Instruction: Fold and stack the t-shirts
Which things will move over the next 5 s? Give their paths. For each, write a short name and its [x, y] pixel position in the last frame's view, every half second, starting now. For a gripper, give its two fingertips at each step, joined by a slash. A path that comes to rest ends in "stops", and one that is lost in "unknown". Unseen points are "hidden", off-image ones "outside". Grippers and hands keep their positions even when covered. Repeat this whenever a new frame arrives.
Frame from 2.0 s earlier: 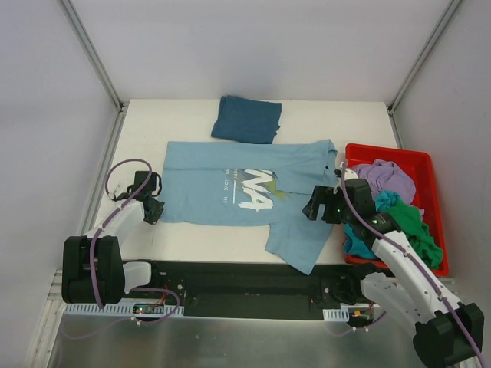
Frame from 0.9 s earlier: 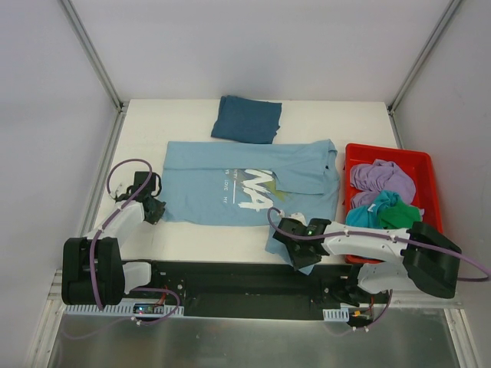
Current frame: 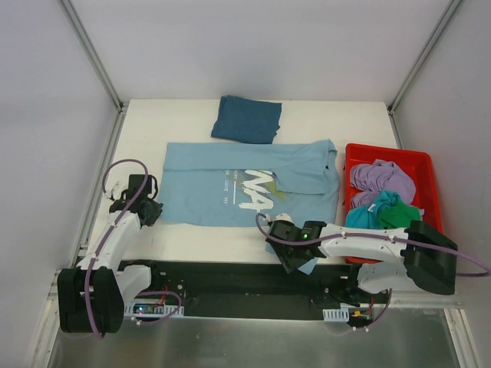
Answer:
light blue t-shirt: [257, 193] [257, 194] [256, 191] [252, 183] [249, 176] stops
robot's left gripper: [156, 215]/[156, 214] [156, 216]/[157, 215] [157, 211]/[157, 210] [158, 197]/[158, 196] [156, 184]/[156, 184] [156, 177]/[156, 177] [146, 183]/[162, 165] [153, 181]/[171, 163] [164, 193]/[184, 177] [163, 192]/[182, 177] [160, 179]/[180, 163]
robot's right gripper: [289, 267]/[300, 259] [301, 260]/[301, 260] [303, 236]/[303, 236] [311, 196]/[311, 196] [312, 171]/[312, 171] [312, 157]/[312, 157] [295, 145]/[305, 139] [289, 167]/[313, 167] [274, 170]/[296, 174] [259, 143]/[279, 147] [280, 177]/[303, 182]

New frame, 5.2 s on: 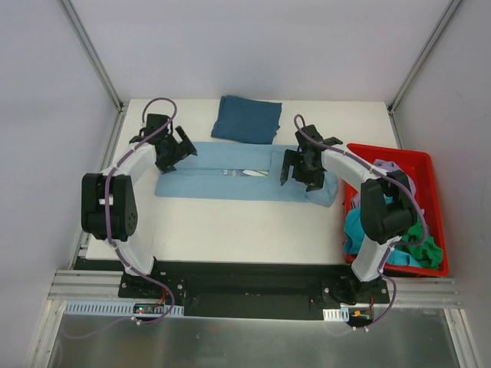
light blue t-shirt: [249, 173] [255, 176] [270, 185] [271, 184] [271, 184] [271, 184] [270, 184] [264, 192] [265, 194] [272, 187] [272, 183]
robot's left gripper: [176, 168]/[196, 154] [186, 187]/[206, 174] [238, 231]/[261, 225] [243, 217]/[265, 215] [187, 215]/[209, 203] [195, 215]/[205, 208] [204, 212]/[205, 211] [188, 215]/[188, 215] [185, 209]/[185, 208] [214, 176]/[214, 176] [230, 164]/[230, 163]
robot's right gripper: [283, 184]/[307, 190] [296, 168]/[317, 176] [316, 137]/[335, 148] [320, 126]/[341, 131] [258, 194]/[280, 181] [227, 254]/[239, 238] [231, 251]/[237, 244] [226, 258]/[226, 258] [220, 256]/[220, 256] [254, 218]/[254, 218] [273, 201]/[273, 201]

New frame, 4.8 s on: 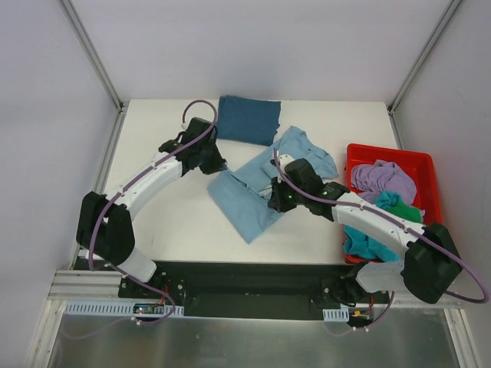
light blue t-shirt: [272, 183] [272, 182] [272, 182] [272, 182] [272, 182] [285, 175] [290, 173] stops
robot's left gripper: [224, 166]/[225, 166] [237, 162]/[237, 161] [241, 162]/[242, 161] [229, 161]/[252, 153] [186, 188]/[209, 176] [170, 194]/[192, 179] [169, 195]/[191, 180] [170, 197]/[192, 183] [170, 197]/[191, 183] [185, 198]/[206, 185] [220, 191]/[238, 182]
robot's right gripper: [270, 204]/[270, 204] [277, 200]/[277, 200] [281, 199]/[281, 199] [281, 193]/[303, 190] [247, 211]/[266, 202] [262, 188]/[284, 184] [277, 164]/[300, 163] [243, 180]/[264, 174] [264, 151]/[286, 145] [270, 203]/[292, 190] [265, 232]/[285, 218]

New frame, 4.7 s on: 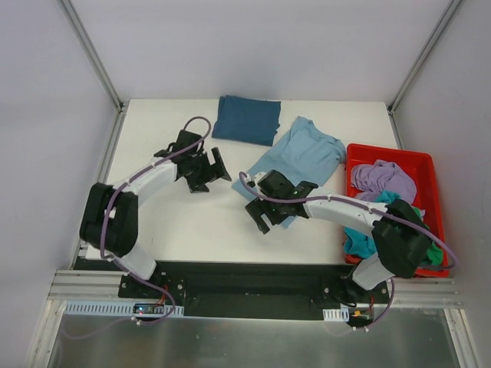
light blue t-shirt: [292, 172] [292, 172] [292, 172] [292, 173] [273, 183] [246, 197] [241, 199] stops
robot's left gripper: [210, 189]/[230, 178] [226, 192]/[240, 185] [234, 191]/[242, 187] [238, 189]/[239, 189] [215, 198]/[216, 198] [184, 189]/[184, 189] [185, 174]/[185, 174] [219, 159]/[219, 159] [228, 164]/[239, 161] [229, 159]/[252, 153] [238, 166]/[260, 160]
robot's right gripper: [261, 228]/[279, 213] [267, 235]/[287, 221] [268, 233]/[287, 221] [270, 233]/[280, 225] [262, 238]/[262, 238] [223, 249]/[223, 249] [229, 229]/[229, 229] [269, 203]/[269, 203] [278, 205]/[287, 205] [265, 203]/[286, 202] [258, 210]/[278, 212]

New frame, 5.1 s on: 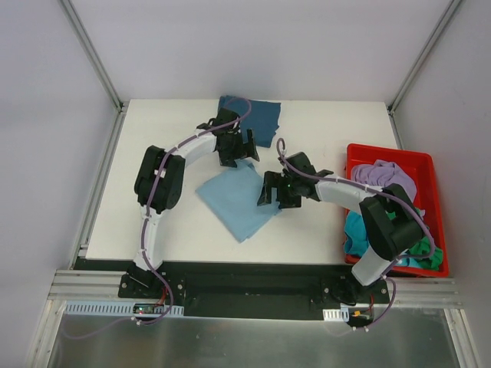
light blue t-shirt: [240, 199] [249, 209] [252, 212] [252, 212] [250, 198] [246, 173] [247, 165] [243, 141] [243, 121] [243, 118] [244, 117]
robot's left gripper: [237, 166]/[258, 160] [220, 189]/[242, 181] [209, 189]/[232, 180] [209, 204]/[226, 197] [224, 198]/[224, 197] [225, 164]/[225, 164] [224, 142]/[224, 142] [220, 119]/[221, 119] [221, 95]/[221, 95] [223, 93]/[224, 93] [224, 87]/[225, 87]
robot's right gripper: [259, 204]/[279, 206] [273, 182]/[292, 188] [280, 180]/[301, 183] [270, 198]/[289, 197] [272, 203]/[274, 203] [272, 182]/[272, 182] [272, 159]/[272, 159] [269, 139]/[269, 139] [271, 117]/[271, 117] [269, 115]/[270, 115] [271, 111]/[271, 111]

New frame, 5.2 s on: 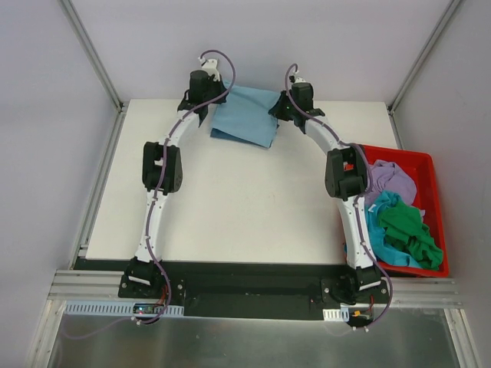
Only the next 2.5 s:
robot's left gripper: [226, 90]/[226, 90] [205, 91]/[226, 90] [218, 94]/[237, 93] [221, 123]/[239, 121] [221, 126]/[238, 124] [180, 114]/[206, 110]
robot's right gripper: [272, 112]/[272, 112] [274, 104]/[291, 109] [264, 103]/[281, 108] [249, 117]/[263, 125] [254, 110]/[269, 117] [278, 114]/[298, 118]

